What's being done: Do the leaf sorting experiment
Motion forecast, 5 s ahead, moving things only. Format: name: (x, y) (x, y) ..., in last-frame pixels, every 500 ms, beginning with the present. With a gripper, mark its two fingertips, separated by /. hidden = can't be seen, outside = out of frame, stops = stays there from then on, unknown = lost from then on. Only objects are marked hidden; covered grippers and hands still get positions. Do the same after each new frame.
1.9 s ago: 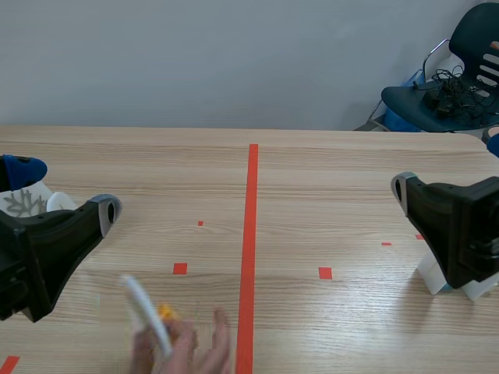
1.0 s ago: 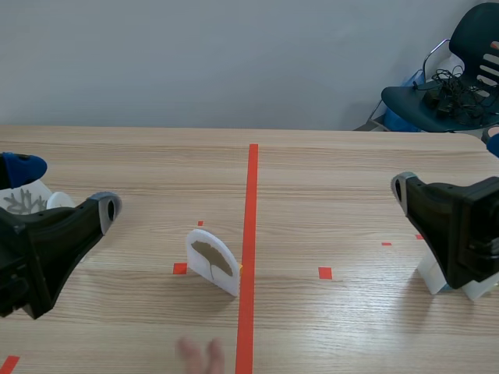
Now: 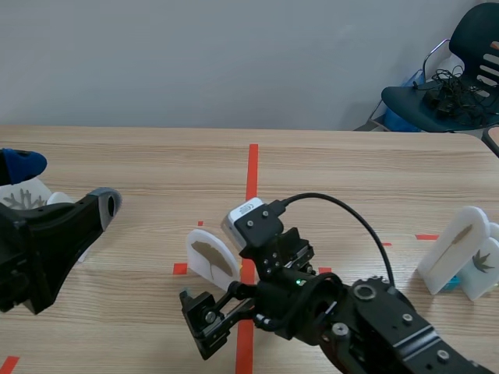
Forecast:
white card with ginkgo leaf: (213, 263) (205, 266) (259, 194) (330, 224) (401, 255) (412, 266) (409, 271) (405, 277) stops
robot's left gripper: (54, 168)/(119, 198) (54, 168)/(119, 198) (54, 168)/(119, 198) (54, 168)/(119, 198) (54, 168)/(119, 198) (54, 168)/(119, 198) (54, 168)/(119, 198) (56, 174)/(120, 206) (119, 212)/(176, 255) (191, 259)/(234, 305) (229, 242)/(267, 271)
robot's right gripper: (187, 281)/(244, 246) (202, 268)/(208, 264) (255, 202)/(261, 199) (374, 259)/(380, 258) (414, 258)/(419, 257) (391, 237)/(440, 229) (351, 160)/(441, 140) (351, 205)/(439, 170) stops

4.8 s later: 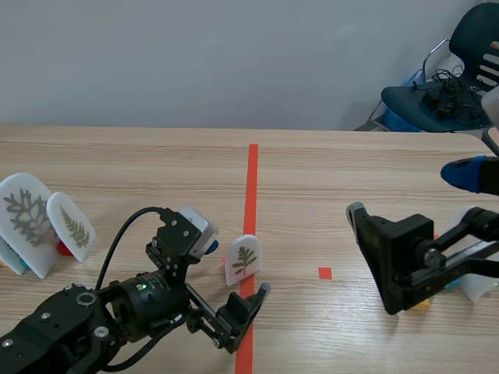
small white card with green lobed leaf: (243, 259) (242, 258) (241, 258) (241, 258) (241, 258) (241, 258) (238, 252) (226, 224) (214, 195) (148, 207) (95, 222)
robot's left gripper: (222, 251)/(267, 289) (244, 254)/(249, 258) (220, 208)/(226, 210) (179, 218)/(212, 233) (140, 241)/(190, 285) (188, 248)/(233, 286) (225, 233)/(272, 268) (245, 253)/(251, 257) (251, 230)/(251, 230) (145, 197)/(146, 197) (102, 216)/(103, 216)

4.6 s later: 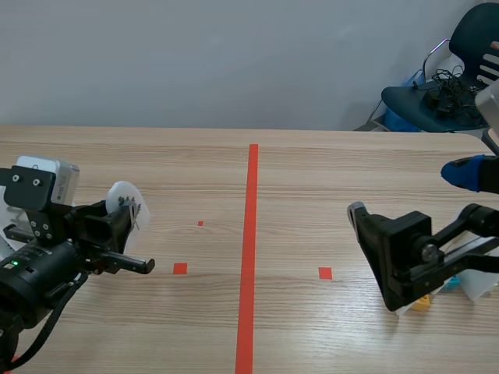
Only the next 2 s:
small white card with green lobed leaf: (127, 214) (87, 224) (87, 236) stops
robot's left gripper: (135, 208)/(135, 208) (91, 217)/(92, 217) (73, 224)/(100, 222) (49, 118)/(113, 131) (76, 197)/(140, 231)

